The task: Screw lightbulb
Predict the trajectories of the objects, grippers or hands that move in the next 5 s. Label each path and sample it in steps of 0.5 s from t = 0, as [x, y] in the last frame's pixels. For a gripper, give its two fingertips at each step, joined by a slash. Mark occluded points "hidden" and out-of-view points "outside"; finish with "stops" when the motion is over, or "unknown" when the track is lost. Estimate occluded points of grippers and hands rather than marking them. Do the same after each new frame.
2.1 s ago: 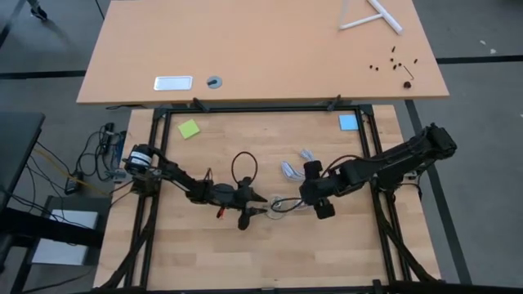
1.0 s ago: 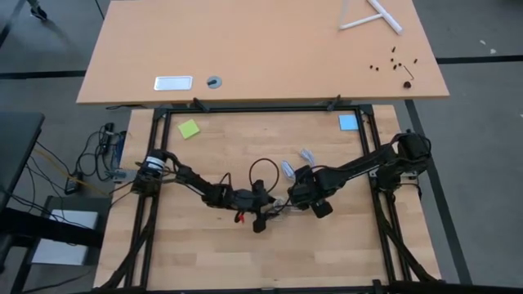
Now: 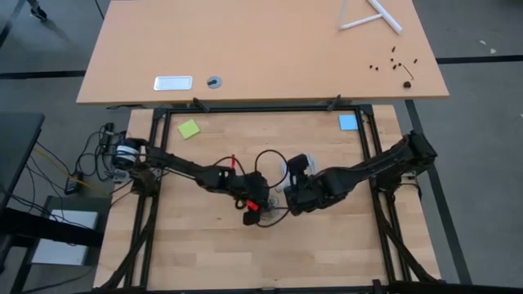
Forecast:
white light bulb: [284, 182] [285, 185] [286, 188] [285, 191] [283, 194] [282, 194] [282, 194] [282, 191] [283, 187] stops
white bundled power cord: [300, 176] [300, 184] [300, 192] [300, 199] [299, 201] [299, 201] [299, 201] [300, 200] [300, 196] [301, 192] [302, 190]
robot's left gripper: [268, 200]/[268, 209] [276, 208]/[274, 214] [275, 207]/[273, 213] [273, 207]/[270, 213] [273, 210]/[270, 215] [273, 208]/[271, 214] [272, 208]/[270, 214] [273, 208]/[271, 214] [277, 203]/[274, 210] [279, 195]/[277, 202] [277, 198]/[274, 205]
robot's right gripper: [294, 185]/[290, 171] [292, 181]/[284, 173] [292, 184]/[283, 179] [293, 190]/[284, 185] [289, 197]/[279, 191] [288, 199]/[279, 192] [289, 199]/[278, 194] [288, 196]/[277, 191] [289, 188]/[278, 185] stops

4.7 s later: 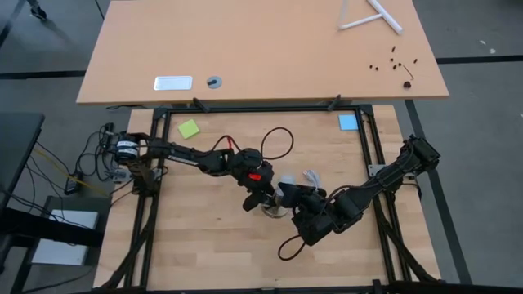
robot's right gripper: [291, 186]/[280, 185] [289, 190]/[277, 188] [289, 193]/[277, 191] [288, 188]/[276, 186] [288, 188]/[278, 184] [288, 190]/[278, 187] [291, 191]/[280, 187] [291, 193]/[281, 187] [290, 198]/[281, 190] [288, 200]/[280, 190] [286, 204]/[280, 192]

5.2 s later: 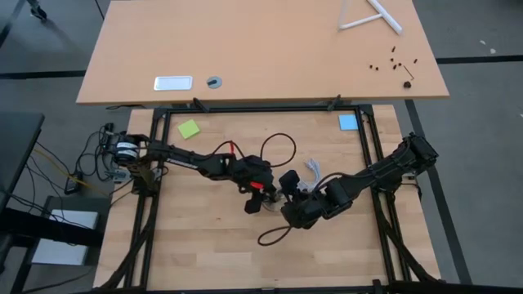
white light bulb: [297, 189] [348, 208] [364, 215] [370, 215] [370, 215] [369, 214] hidden hidden hidden [369, 216] hidden
white bundled power cord: [304, 180] [303, 179] [302, 176] [302, 170] stops
robot's left gripper: [277, 192]/[275, 200] [272, 194]/[270, 201] [264, 194]/[264, 201] [265, 191]/[265, 199] stops
robot's right gripper: [285, 203]/[279, 191] [310, 206]/[308, 194] [345, 217]/[346, 206] [377, 210]/[378, 205] [376, 232]/[377, 231] [360, 216]/[361, 214] [364, 213]/[372, 204] [379, 214]/[383, 207] [369, 228]/[370, 227] [371, 225]/[371, 224] [378, 229]/[378, 228]

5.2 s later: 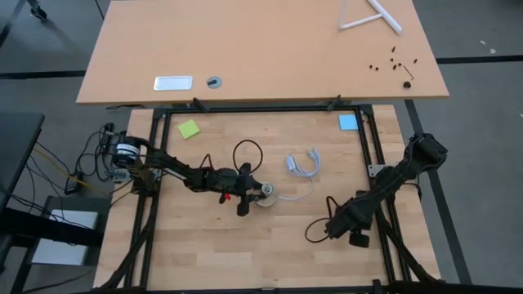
white light bulb: hidden hidden [360, 193] hidden hidden [355, 180] [354, 182] [353, 184] hidden hidden [276, 178]
robot's right gripper: [368, 225]/[368, 224] [370, 223]/[370, 222] [344, 204]/[344, 204] [348, 193]/[350, 189] [348, 197]/[356, 185] [344, 182]/[354, 170] [345, 184]/[353, 170] [347, 189]/[354, 174] [347, 189]/[352, 176] [310, 178]/[317, 165] [268, 183]/[275, 169]

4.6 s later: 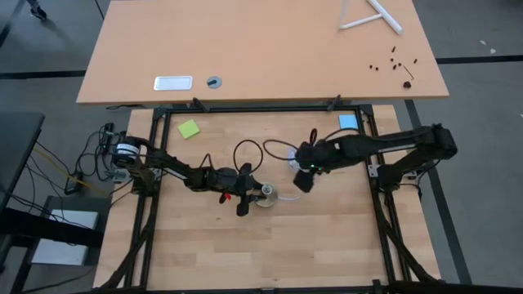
robot's right gripper: [297, 176]/[305, 163] [267, 185]/[274, 171] [266, 187]/[272, 172] [266, 187]/[273, 172] [265, 190]/[271, 175] [264, 191]/[271, 175] [264, 192]/[272, 174] [268, 193]/[274, 173] [275, 189]/[277, 168] [274, 189]/[273, 169] [274, 197]/[270, 177]

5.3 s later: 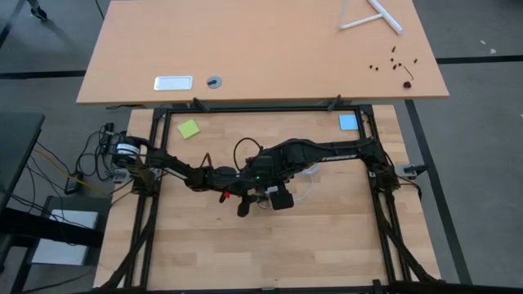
robot's right gripper: [273, 196]/[269, 178] [272, 194]/[271, 177] [267, 189]/[277, 176] [266, 190]/[279, 175] [265, 190]/[277, 174] [265, 189]/[275, 172] [266, 190]/[276, 173] [265, 190]/[276, 171] [269, 195]/[273, 173] [274, 196]/[268, 173] [274, 195]/[268, 175]

